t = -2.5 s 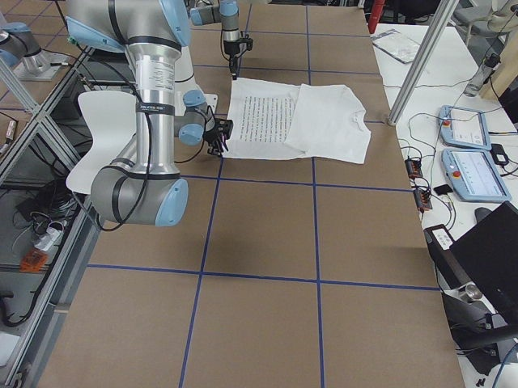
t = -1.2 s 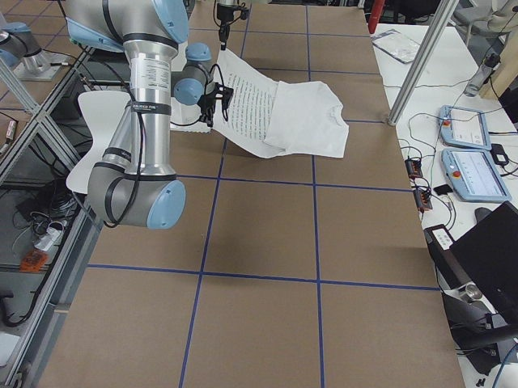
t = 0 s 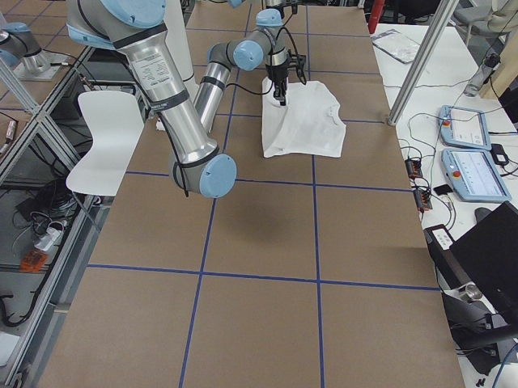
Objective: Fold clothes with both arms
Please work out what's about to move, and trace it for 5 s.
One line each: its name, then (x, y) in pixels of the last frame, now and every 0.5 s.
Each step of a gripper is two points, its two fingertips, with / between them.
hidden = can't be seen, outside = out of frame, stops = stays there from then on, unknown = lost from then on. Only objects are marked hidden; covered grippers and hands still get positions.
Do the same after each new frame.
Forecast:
robot's left gripper: (279, 50)/(279, 50) (298, 55)/(297, 55) (308, 67)/(308, 68) (314, 76)/(314, 76) (314, 77)/(314, 77) (314, 77)/(314, 77) (317, 74)/(317, 74) (318, 73)/(318, 73) (312, 66)/(310, 74) (291, 71)/(287, 79) (277, 79)/(274, 86)
robot's right gripper: (283, 105)/(283, 105) (303, 114)/(303, 114) (315, 125)/(315, 126) (319, 134)/(319, 134) (317, 137)/(317, 138) (315, 137)/(315, 138) (316, 138)/(316, 138) (317, 138)/(316, 140) (320, 135)/(319, 145) stops

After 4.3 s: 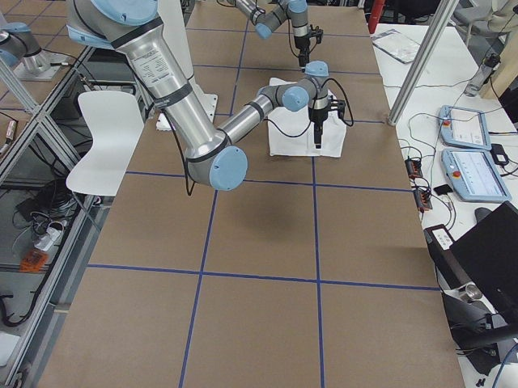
white printed T-shirt: (304, 120) (304, 120) (304, 120) (305, 116) (307, 109) (313, 104) (322, 99) stops
robot's left gripper: (301, 66)/(298, 75) (282, 77)/(278, 84) (274, 83)/(272, 88) (272, 85)/(272, 86) (288, 73)/(288, 74) (321, 63)/(321, 63) (345, 60)/(344, 62) (342, 51)/(338, 60) (337, 49)/(332, 57) stops
robot's right gripper: (319, 136)/(318, 149) (319, 135)/(318, 148) (319, 135)/(318, 148) (319, 134)/(318, 148) (319, 133)/(318, 146) (319, 129)/(318, 143) (318, 124)/(317, 138) (316, 119)/(312, 133) (308, 114)/(300, 127) (305, 115)/(295, 125) (303, 118)/(293, 127)

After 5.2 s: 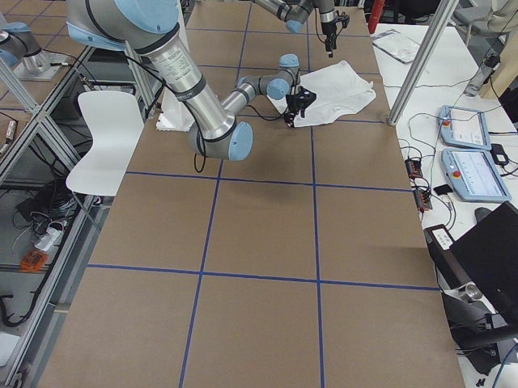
robot's right gripper: (302, 118)/(293, 127) (301, 119)/(292, 127) (298, 120)/(291, 127) (296, 122)/(291, 127) (293, 124)/(293, 124) (296, 119)/(289, 127) (296, 120)/(288, 129) (295, 120)/(287, 129) (294, 120)/(286, 129) stops

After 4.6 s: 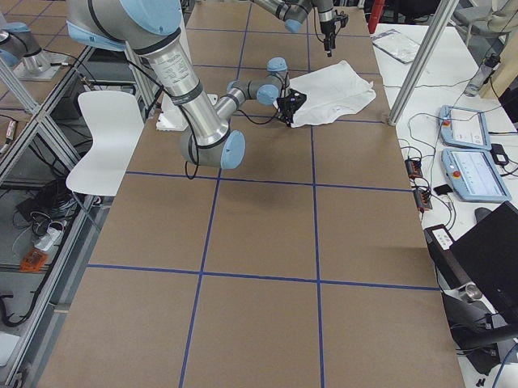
white printed T-shirt: (324, 96) (318, 99) (313, 102) (306, 105) (299, 107) stops
robot's right gripper: (292, 122)/(289, 126) (291, 122)/(291, 123) (269, 118)/(268, 118) (253, 116)/(253, 116) (257, 113)/(253, 118) (283, 102)/(277, 113) (306, 101)/(300, 110) (320, 102)/(315, 112) (327, 103)/(322, 113) (329, 106)/(325, 116) (328, 108)/(326, 117)

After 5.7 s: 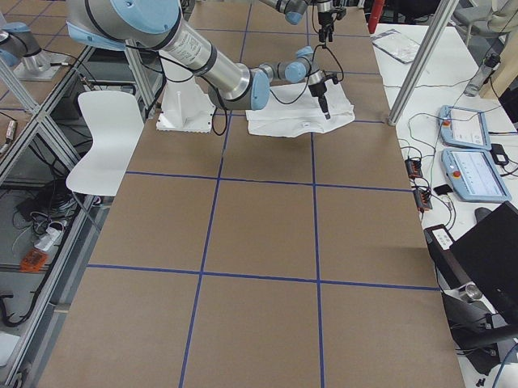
robot's right gripper: (329, 114)/(330, 119) (338, 122)/(343, 125) (334, 110)/(336, 116) (319, 102)/(318, 110) (306, 103)/(305, 107) (301, 109)/(301, 112) (301, 111)/(301, 111) (302, 113)/(302, 113) (306, 124)/(306, 124) (305, 127)/(305, 130) (303, 118)/(304, 126)

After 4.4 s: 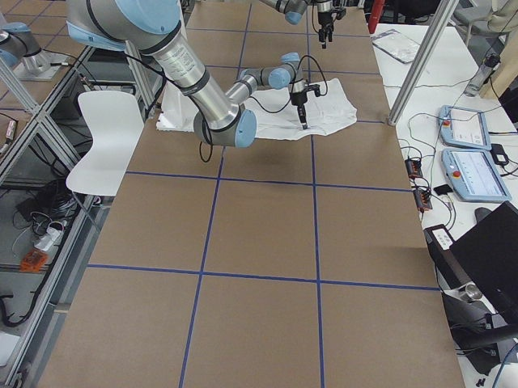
robot's right gripper: (305, 128)/(305, 130) (304, 119)/(304, 126) (296, 113)/(297, 120) (283, 112)/(282, 119) (276, 116)/(276, 123) (272, 122)/(272, 127) (270, 119)/(271, 124) (274, 113)/(275, 121) (276, 116)/(275, 123) (273, 121)/(273, 127) (268, 130)/(269, 135)

